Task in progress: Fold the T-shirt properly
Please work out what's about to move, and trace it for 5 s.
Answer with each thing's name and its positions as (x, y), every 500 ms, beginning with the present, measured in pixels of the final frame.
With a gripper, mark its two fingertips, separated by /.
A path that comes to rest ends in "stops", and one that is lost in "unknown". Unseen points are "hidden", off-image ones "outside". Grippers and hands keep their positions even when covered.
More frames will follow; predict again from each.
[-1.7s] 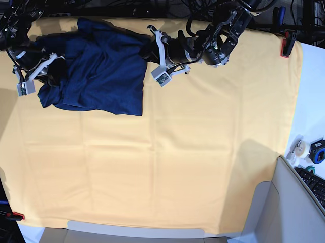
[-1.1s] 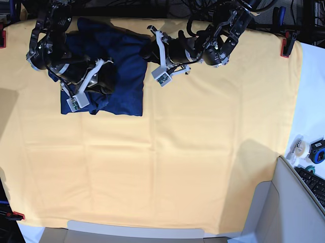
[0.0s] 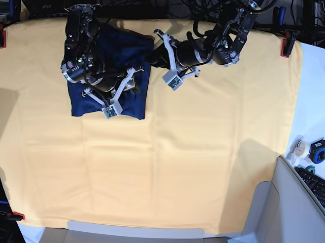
robot's left gripper: (150, 59)/(148, 56) (157, 61)/(154, 59) (156, 60)/(154, 58) (157, 56)/(154, 53) (156, 56)/(154, 54) (156, 57)/(154, 54) (156, 57)/(154, 55) (157, 58)/(154, 55) (169, 76)/(166, 74) (171, 79)/(168, 77) (120, 63)/(120, 63)
robot's right gripper: (138, 84)/(125, 89) (83, 95)/(70, 95) (73, 66)/(62, 64) (85, 69)/(75, 68) (95, 66)/(84, 67) (112, 61)/(112, 61) (152, 44)/(152, 44) (138, 37)/(135, 41) (146, 37)/(133, 52) (121, 81)/(104, 91) (91, 87)/(90, 87)

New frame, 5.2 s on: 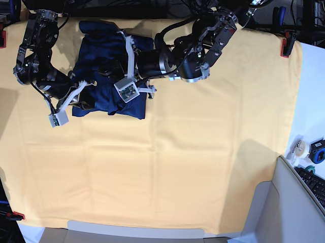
robot's left gripper: (103, 68)/(103, 68) (108, 84)/(108, 84) (121, 61)/(121, 60) (129, 48)/(129, 47) (137, 59)/(137, 58) (166, 73)/(160, 70) (169, 75)/(162, 72) (169, 73)/(162, 69) (169, 72)/(163, 68) (170, 71)/(162, 67) (157, 47)/(148, 42)
robot's right gripper: (94, 101)/(94, 101) (103, 99)/(102, 99) (98, 97)/(98, 97) (87, 107)/(87, 107) (73, 132)/(73, 132) (52, 106)/(41, 102) (66, 99)/(59, 93) (89, 102)/(81, 96) (91, 104)/(84, 99) (91, 99)/(82, 94) (86, 96)/(84, 95)

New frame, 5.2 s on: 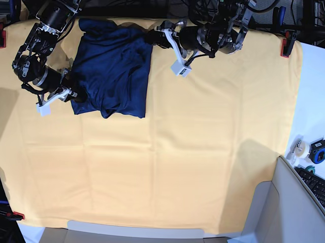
navy blue T-shirt: (112, 70) (113, 69) (113, 69) (113, 68) (113, 68) (113, 67) (113, 66) (114, 68) (123, 74) (129, 78) (134, 81)
robot's left gripper: (155, 40)/(146, 36) (154, 43)/(145, 40) (150, 47)/(141, 41) (150, 51)/(140, 43) (152, 47)/(141, 38) (152, 42)/(140, 37) (143, 37)/(135, 32) (146, 41)/(144, 40) (164, 71)/(162, 70) (168, 103)/(165, 103) (167, 107)/(165, 107)
robot's right gripper: (88, 95)/(84, 93) (89, 93)/(87, 92) (89, 93)/(87, 91) (89, 92)/(87, 90) (89, 91)/(87, 90) (89, 90)/(87, 89) (89, 90)/(87, 89) (87, 89)/(86, 88) (87, 82)/(85, 82) (104, 69)/(102, 69) (107, 65)/(105, 65)

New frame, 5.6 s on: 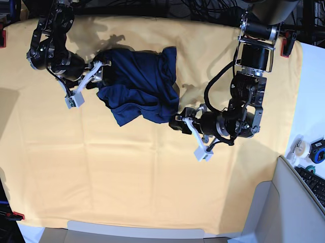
robot's left gripper: (180, 122)/(170, 120) (195, 101)/(186, 98) (198, 70)/(193, 68) (197, 63)/(192, 62) (197, 62)/(192, 60) (196, 64)/(192, 63) (175, 69)/(174, 69) (140, 70)/(139, 70) (155, 70)/(155, 70) (171, 61)/(171, 61) (171, 56)/(171, 56)
robot's right gripper: (113, 75)/(98, 78) (109, 104)/(100, 106) (158, 86)/(158, 86) (148, 85)/(147, 85) (166, 117)/(166, 117) (112, 106)/(112, 106) (78, 78)/(78, 78) (98, 73)/(98, 73) (86, 75)/(86, 75) (64, 72)/(64, 72) (99, 87)/(99, 87)

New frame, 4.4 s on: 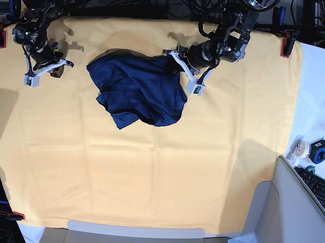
navy blue T-shirt: (140, 88) (140, 87) (140, 87) (140, 87) (139, 87) (139, 87) (140, 87) (140, 86) (140, 86) (141, 84) (140, 78)
robot's left gripper: (171, 62)/(171, 62) (171, 56)/(171, 55) (173, 56)/(173, 56) (177, 57)/(177, 57) (188, 60)/(187, 60) (202, 67)/(195, 66) (201, 64)/(193, 63) (200, 64)/(193, 62) stops
robot's right gripper: (63, 71)/(63, 71) (92, 89)/(92, 89) (107, 89)/(107, 89) (115, 116)/(115, 116) (75, 109)/(74, 109) (77, 85)/(68, 80) (100, 84)/(93, 80) (96, 72)/(91, 70) (106, 71)/(100, 69) (106, 68)/(105, 67) (106, 51)/(104, 50)

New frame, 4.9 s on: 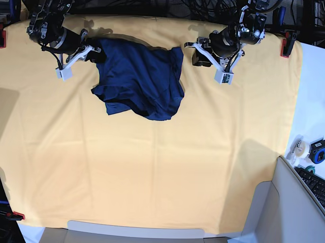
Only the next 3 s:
navy blue T-shirt: (140, 78) (139, 78) (134, 77) stops
robot's left gripper: (200, 61)/(193, 60) (200, 61)/(193, 60) (200, 60)/(193, 59) (228, 53)/(221, 53) (220, 6)/(220, 6) outside outside
robot's right gripper: (105, 52)/(104, 52) (106, 52)/(103, 51) (89, 55)/(82, 53) (47, 43)/(40, 39) (39, 14)/(30, 13) outside outside

